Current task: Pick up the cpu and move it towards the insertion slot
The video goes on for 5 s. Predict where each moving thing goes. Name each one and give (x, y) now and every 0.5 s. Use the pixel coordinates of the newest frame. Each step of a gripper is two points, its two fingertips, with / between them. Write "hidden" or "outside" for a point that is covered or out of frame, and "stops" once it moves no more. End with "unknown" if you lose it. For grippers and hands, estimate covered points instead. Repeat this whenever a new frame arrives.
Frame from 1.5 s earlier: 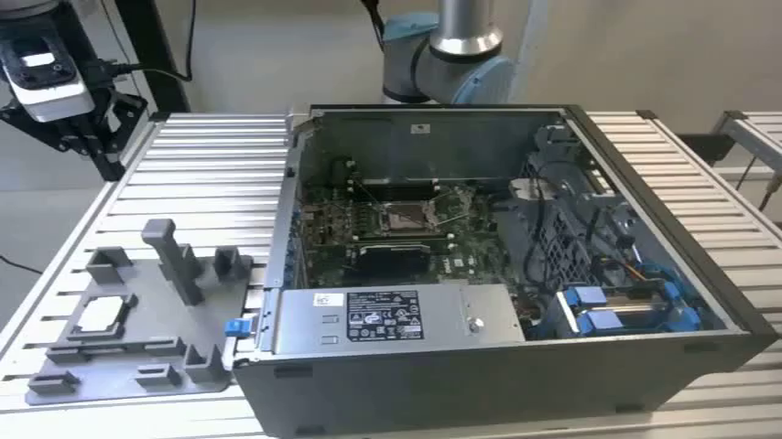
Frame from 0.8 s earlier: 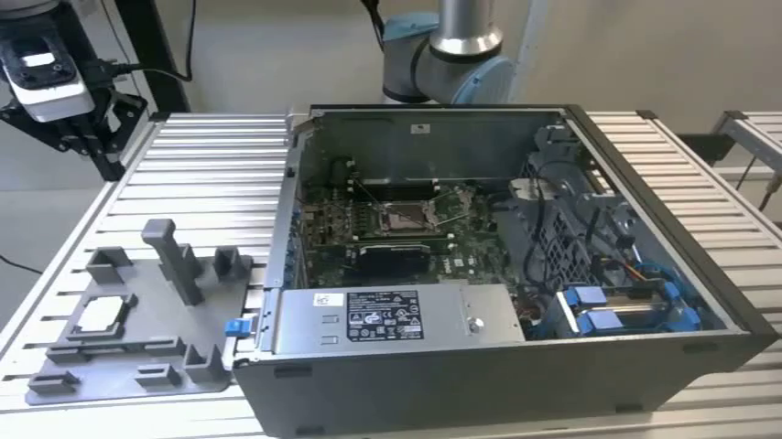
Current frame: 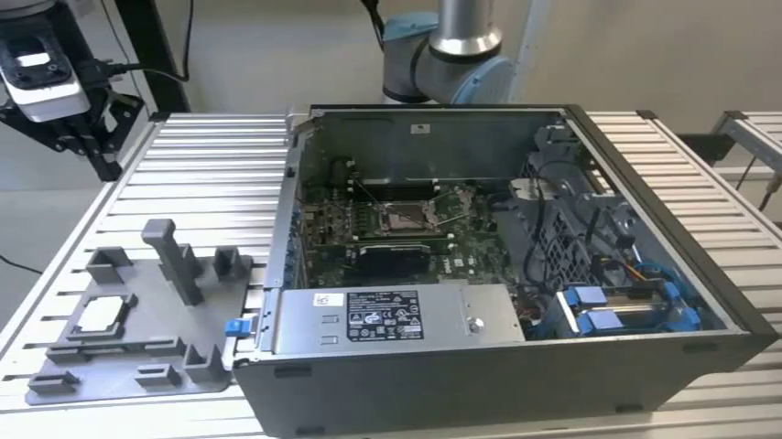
gripper: (122, 175)/(122, 175) (109, 176)/(109, 176) (92, 178)/(92, 178) (77, 182)/(77, 182) (62, 188)/(62, 188) (54, 194)/(54, 194) (49, 201)/(49, 201) stops

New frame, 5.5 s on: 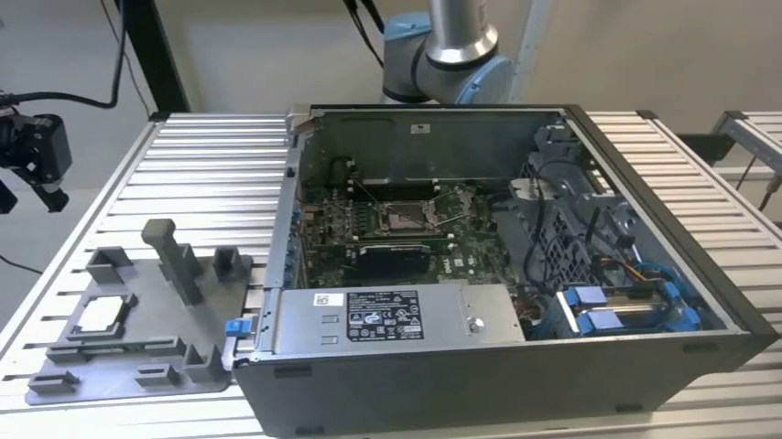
gripper: (46, 206)/(46, 206) (48, 209)/(48, 209) (51, 213)/(51, 213) (53, 216)/(53, 216) (56, 220)/(56, 220) (59, 224)/(59, 224) (62, 228)/(62, 228) (64, 234)/(64, 234) (67, 239)/(67, 239) (70, 244)/(70, 244) (71, 245)/(71, 245)

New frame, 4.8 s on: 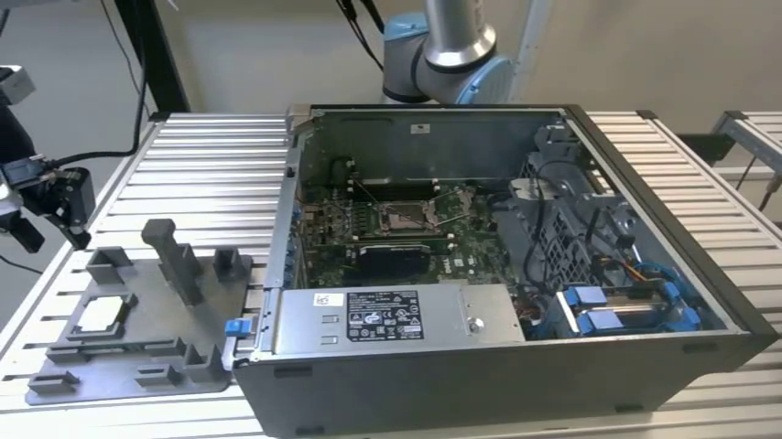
gripper: (71, 245)/(71, 245) (71, 245)/(71, 245) (72, 249)/(72, 249) (75, 252)/(75, 252) (78, 256)/(78, 256) (81, 260)/(81, 260) (84, 264)/(84, 264) (88, 269)/(88, 269) (92, 274)/(92, 274) (92, 275)/(92, 275) (124, 267)/(47, 272)

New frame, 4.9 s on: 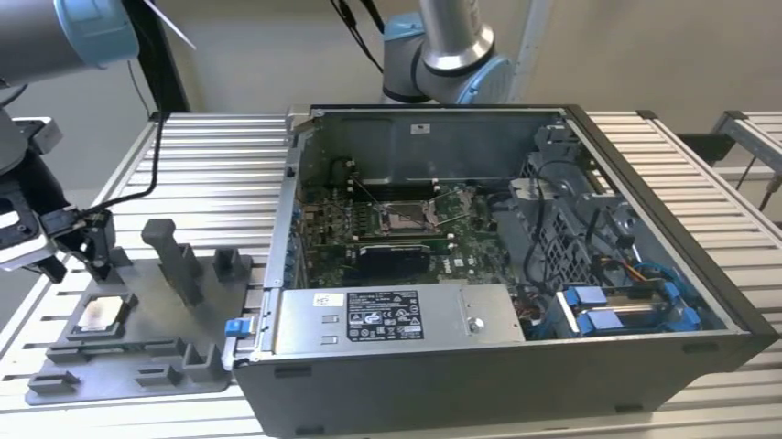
gripper: (100, 274)/(81, 275) (124, 269)/(48, 274) (126, 275)/(51, 280) (128, 280)/(52, 285) (130, 285)/(55, 290) (132, 290)/(57, 296) (133, 294)/(58, 300) (135, 298)/(60, 304) (138, 301)/(64, 306) stops

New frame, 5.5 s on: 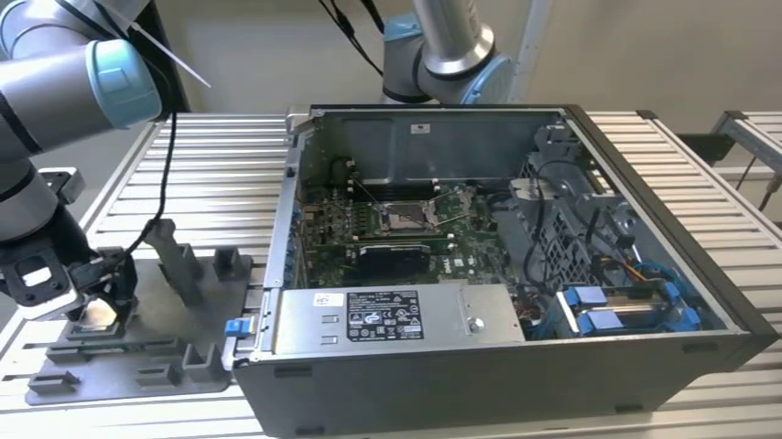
silver square CPU: (100, 313) (100, 313) (100, 313) (100, 313) (94, 307) (85, 298) (75, 288) (64, 278) (52, 265) (39, 251) (27, 237)
gripper: (142, 305)/(69, 311) (142, 305)/(69, 311) (111, 313)/(111, 313) (111, 313)/(111, 313) (106, 308)/(106, 308) (98, 298)/(98, 298) (89, 287)/(89, 287) (79, 275)/(79, 275) (69, 262)/(69, 262) (58, 249)/(58, 249) (46, 234)/(46, 234)

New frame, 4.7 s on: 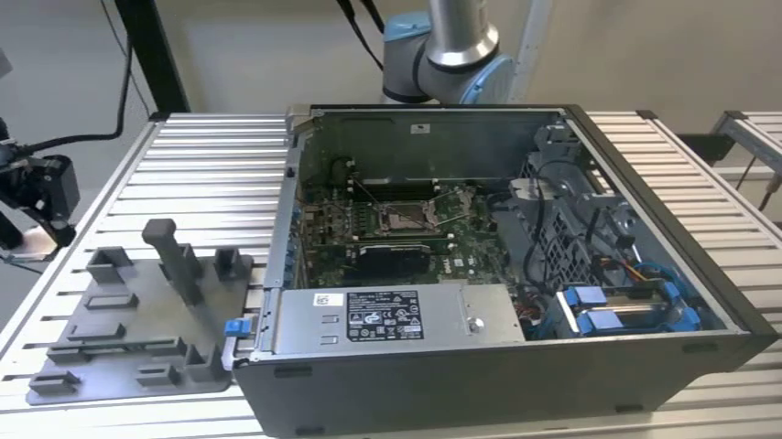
silver square CPU: (34, 245) (23, 232) (9, 212) (0, 198) hidden hidden hidden (0, 173) (18, 173) (40, 173) (54, 173)
gripper: (53, 243)/(53, 243) (41, 228)/(41, 228) (27, 212)/(27, 212) (13, 194)/(13, 194) outside outside outside (11, 171)/(11, 171) (34, 171)/(34, 171) (57, 171)/(57, 171) (81, 171)/(81, 171)

